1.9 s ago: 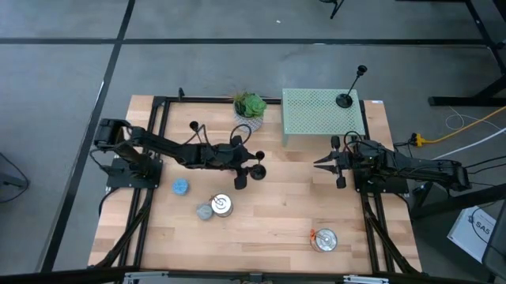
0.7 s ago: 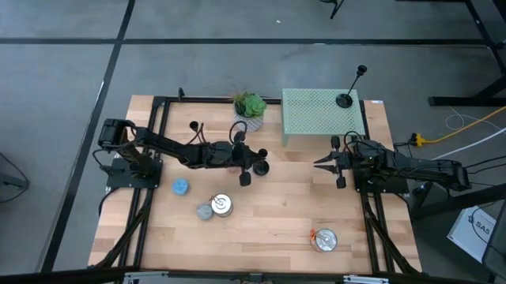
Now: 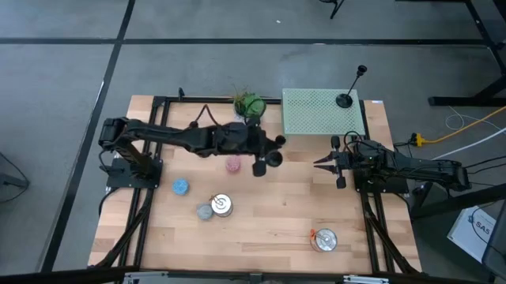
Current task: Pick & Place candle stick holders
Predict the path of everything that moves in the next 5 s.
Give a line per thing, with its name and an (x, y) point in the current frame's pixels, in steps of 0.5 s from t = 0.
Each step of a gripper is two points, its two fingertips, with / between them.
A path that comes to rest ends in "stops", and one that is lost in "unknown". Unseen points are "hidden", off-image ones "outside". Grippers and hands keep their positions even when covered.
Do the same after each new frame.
black candlestick holder: (275, 153) (289, 124) (303, 96) (312, 89) (317, 88) (312, 85) (306, 83) (303, 84) stops
robot's left gripper: (281, 144)/(281, 145) (288, 114)/(288, 114) (307, 87)/(307, 87) (320, 78)/(320, 78) (320, 79)/(320, 80) (316, 77)/(316, 77) (309, 74)/(310, 74) (308, 74)/(309, 75) (305, 76)/(305, 76) (306, 76)/(307, 79) (306, 75)/(308, 82)

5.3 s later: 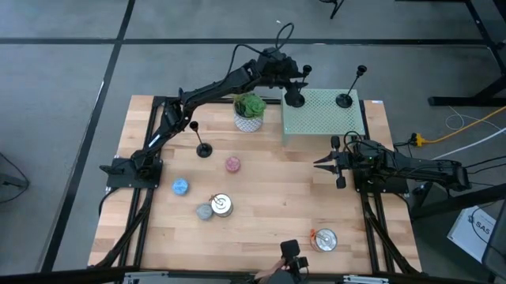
robot's left gripper: (304, 76)/(307, 84) (299, 76)/(301, 84) (297, 81)/(299, 90) (299, 98)/(301, 107) (300, 125)/(301, 134) (302, 136)/(302, 142) (271, 134)/(272, 139) (257, 125)/(258, 130) stops
robot's right gripper: (314, 166)/(313, 163) (314, 166)/(313, 163) (314, 166)/(313, 163) (314, 166)/(313, 163) (314, 166)/(313, 163) (314, 165)/(313, 162) (314, 165)/(313, 162) (312, 146)/(313, 144) (304, 130)/(305, 127) (297, 134)/(298, 131) (292, 115)/(296, 110)

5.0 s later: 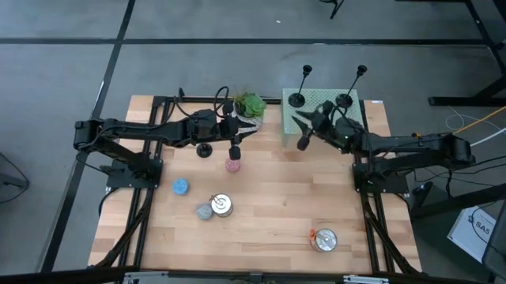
black candlestick holder: (301, 88) (301, 88) (301, 88) (301, 87) (302, 87) (306, 87) (314, 86) (322, 86) (327, 85) stops
robot's right gripper: (292, 115)/(296, 110) (301, 96)/(313, 87) (297, 86)/(308, 80) (298, 85)/(305, 81) (302, 83)/(304, 82) (308, 82)/(309, 82) (328, 84)/(328, 84) (332, 84)/(332, 84) (330, 81)/(330, 81) (328, 82)/(330, 82) (324, 86)/(332, 83)

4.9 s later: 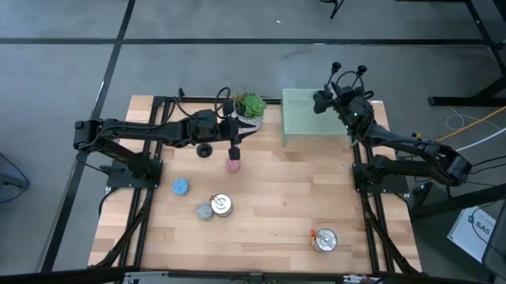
robot's right gripper: (325, 85)/(331, 83) (325, 95)/(334, 92) (346, 96)/(356, 95) (349, 92)/(359, 91) (351, 87)/(359, 87) (354, 87)/(357, 87) (355, 87)/(355, 87) (354, 88)/(355, 88) (347, 87)/(357, 87) (350, 85)/(361, 86) (354, 85)/(358, 85)

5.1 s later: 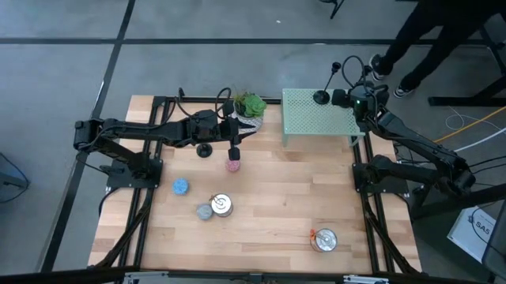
robot's right gripper: (354, 85)/(357, 85) (355, 85)/(356, 85) (357, 82)/(358, 82) (357, 81)/(358, 81) (356, 82)/(357, 82) (356, 82)/(357, 82) (353, 83)/(357, 84) (339, 89)/(349, 90) (337, 92)/(347, 92) (337, 94)/(348, 93) (332, 100)/(342, 98)

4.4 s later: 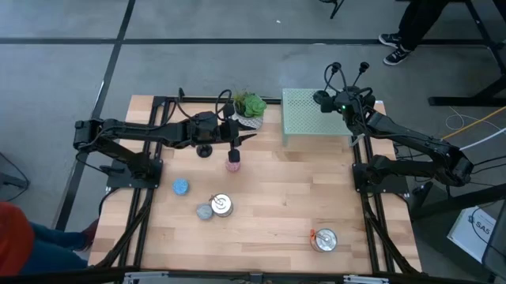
robot's left gripper: (256, 130)/(257, 134) (256, 130)/(257, 134) (256, 130)/(257, 134) (256, 130)/(257, 134) (256, 130)/(257, 134) (256, 130)/(257, 134) (256, 130)/(257, 134) (256, 130)/(257, 134) (257, 132)/(257, 136) (256, 137)/(257, 141) (246, 160)/(246, 164)
robot's right gripper: (337, 93)/(348, 93) (333, 98)/(343, 97) (328, 105)/(338, 102) (314, 122)/(322, 117) (312, 140)/(318, 133) (312, 153)/(315, 144) (313, 155)/(316, 146) (321, 172)/(319, 161) (319, 187)/(315, 176) (317, 194)/(312, 183) (313, 187)/(310, 176)

